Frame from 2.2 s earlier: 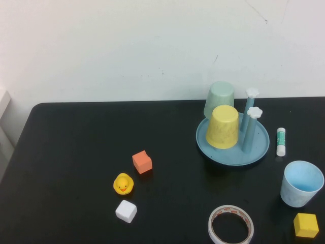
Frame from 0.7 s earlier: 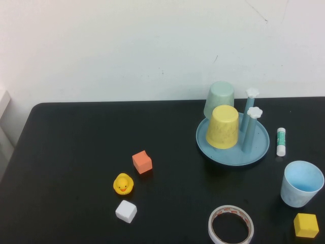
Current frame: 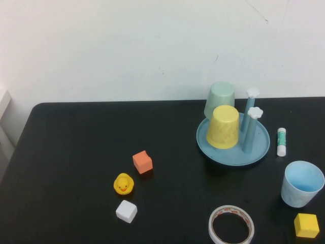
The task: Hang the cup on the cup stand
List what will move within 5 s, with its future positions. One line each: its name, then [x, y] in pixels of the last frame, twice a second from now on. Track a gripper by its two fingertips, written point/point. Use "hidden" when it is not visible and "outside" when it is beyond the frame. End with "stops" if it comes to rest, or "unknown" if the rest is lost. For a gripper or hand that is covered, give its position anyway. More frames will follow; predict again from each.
light blue cup: [302, 184] [302, 184] [302, 184] [301, 184] [299, 153] [222, 110] [130, 119] [58, 161] [46, 175] [34, 190] [14, 166]
robot's left gripper: outside outside outside outside [13, 183]/[17, 174] [35, 179]/[5, 143] [39, 180]/[6, 143] [29, 176]/outside [26, 175]/outside [17, 170]/outside outside
robot's right gripper: outside outside outside [302, 176]/[319, 167] [307, 163]/[308, 162] [250, 72]/[251, 71] [131, 92]/[132, 91] [74, 134]/[75, 132] [47, 171]/[47, 169] [43, 192]/[51, 165] [75, 150]/[91, 111]

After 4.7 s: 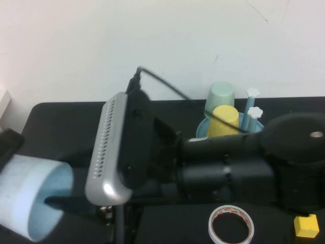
light blue cup: [29, 196] [4, 145] [37, 60] [165, 44] [248, 46] [255, 71] [254, 83] [255, 80] [255, 84] [252, 104] [252, 106]
robot's left gripper: [5, 166]/outside outside outside/[44, 33] outside outside/[245, 8] [225, 29]/[249, 37] [215, 39]/[238, 44] [219, 38]/[242, 42] [219, 42]/[242, 46] [216, 45]/[244, 48] outside
robot's right gripper: [49, 196]/[61, 158] [105, 155]/[113, 133] [223, 227]/[223, 227] outside [268, 240]/[268, 240] [313, 221]/[313, 221] [315, 220]/[315, 220] [316, 220]/[316, 220] [319, 218]/[319, 218] [320, 217]/[320, 217] [274, 232]/[274, 232]

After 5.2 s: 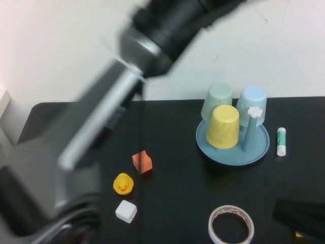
robot's left gripper: outside outside outside outside [167, 80]/[167, 80] [191, 105]/[191, 105] [191, 105]/[191, 105] [104, 54]/[104, 54] [5, 91]/[5, 91] outside outside
robot's right gripper: [272, 208]/[272, 208] [297, 149]/[297, 149] outside outside outside outside stops

